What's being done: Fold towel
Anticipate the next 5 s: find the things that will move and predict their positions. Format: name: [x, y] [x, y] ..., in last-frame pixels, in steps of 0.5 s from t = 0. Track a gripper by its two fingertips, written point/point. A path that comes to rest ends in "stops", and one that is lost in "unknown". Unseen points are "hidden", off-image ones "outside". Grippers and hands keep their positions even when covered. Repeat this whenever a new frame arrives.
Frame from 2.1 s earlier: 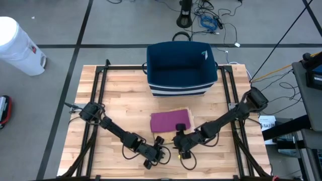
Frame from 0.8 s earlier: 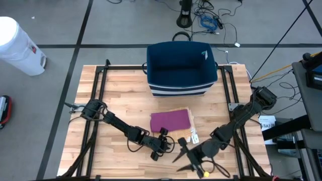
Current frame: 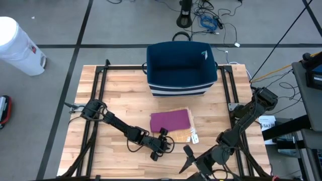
robot's left gripper: [171, 145]/[170, 148] [171, 145]/[170, 148] [171, 145]/[170, 148] [173, 145]/[171, 149] [173, 150]/[172, 154] [170, 134]/[169, 137] [167, 130]/[168, 133] [166, 132]/[166, 135] [166, 130]/[167, 133] stops
robot's right gripper: [183, 180]/[178, 173] [180, 178]/[176, 171] [185, 176]/[181, 169] [188, 173]/[184, 166] [189, 170]/[186, 163] [189, 146]/[188, 139] [183, 133]/[183, 127] [182, 131]/[182, 126] [182, 128]/[181, 123] [180, 127]/[180, 122] [180, 125]/[180, 125]

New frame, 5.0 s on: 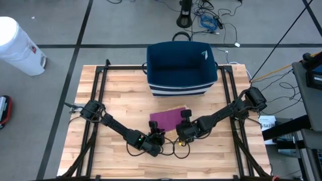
magenta folded towel: [169, 120] [170, 121] [171, 126] [172, 130] [173, 133] [173, 134] [172, 133] [171, 133] [171, 133] [171, 131] [173, 130]
robot's left gripper: [165, 129]/[165, 132] [164, 126]/[165, 128] [169, 133]/[169, 133] [167, 137]/[167, 137] [166, 143]/[166, 147] [167, 141]/[166, 147] [166, 140]/[166, 147] [167, 139]/[166, 146] [168, 133]/[168, 139] [166, 135]/[166, 138] [165, 136]/[165, 136]
robot's right gripper: [180, 125]/[180, 125] [180, 126]/[180, 126] [185, 127]/[185, 127] [188, 136]/[188, 136] [190, 142]/[188, 138] [188, 145]/[185, 136] [185, 138]/[182, 130] [182, 130]/[182, 130] [179, 137]/[179, 137] [181, 140]/[181, 139] [184, 142]/[184, 141]

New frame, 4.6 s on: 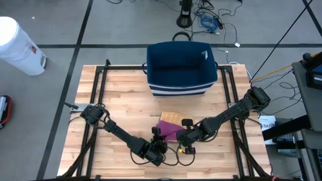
magenta folded towel: [172, 131] [173, 130] [175, 124] [179, 97] [179, 70] [177, 58] [175, 56] [174, 57] [177, 65] [180, 71] [182, 75]
yellow checked towel: [174, 126] [175, 127] [177, 122] [180, 95] [179, 68] [177, 57] [176, 57] [175, 58] [178, 66] [180, 72] [182, 75]
grey checked towel: hidden hidden [185, 136] [188, 112] [185, 88] [181, 75] [179, 71] [179, 71] [178, 76] hidden hidden
robot's left gripper: [166, 136]/[166, 137] [166, 135]/[166, 136] [171, 131]/[171, 132] [172, 101]/[172, 102] [172, 72]/[172, 72] [168, 51]/[168, 52] [164, 52]/[164, 53] [164, 55]/[164, 56] [166, 63]/[166, 64] [168, 71]/[168, 72] [168, 62]/[166, 68]
robot's right gripper: [181, 140]/[181, 139] [185, 142]/[185, 141] [189, 139]/[188, 139] [196, 112]/[196, 111] [195, 82]/[195, 82] [194, 58]/[194, 58] [190, 60]/[190, 59] [189, 59]/[189, 59] [190, 67]/[189, 66] [191, 73]/[191, 72] [196, 64]/[196, 59]

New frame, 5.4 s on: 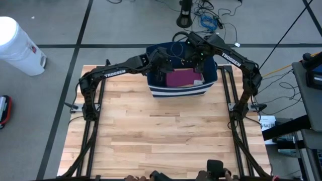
robot's left gripper: [168, 59]/[167, 66] [174, 59]/[173, 66] [175, 69]/[173, 77] [148, 84]/[146, 93] [136, 88]/[133, 97] [129, 88]/[127, 97] [132, 96]/[130, 104] [134, 100]/[132, 108] [135, 103]/[134, 110] [136, 101]/[134, 108] [132, 98]/[132, 105]
robot's right gripper: [196, 64]/[196, 59] [192, 62]/[192, 57] [201, 66]/[201, 59] [226, 84]/[224, 76] [230, 92]/[228, 85] [219, 98]/[217, 91] [213, 104]/[210, 97] [207, 110]/[204, 104] [203, 112]/[201, 106] [203, 114]/[201, 107] [206, 110]/[205, 103]

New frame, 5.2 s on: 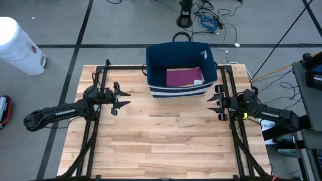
robot's left gripper: [132, 96]/[131, 102] [130, 92]/[129, 98] [126, 88]/[127, 94] [126, 93]/[127, 99] stops
robot's right gripper: [207, 108]/[206, 102] [209, 103]/[208, 97] [208, 103]/[208, 97] [208, 109]/[207, 104] [208, 112]/[206, 106] [206, 113]/[204, 108] [205, 112]/[203, 106] stops

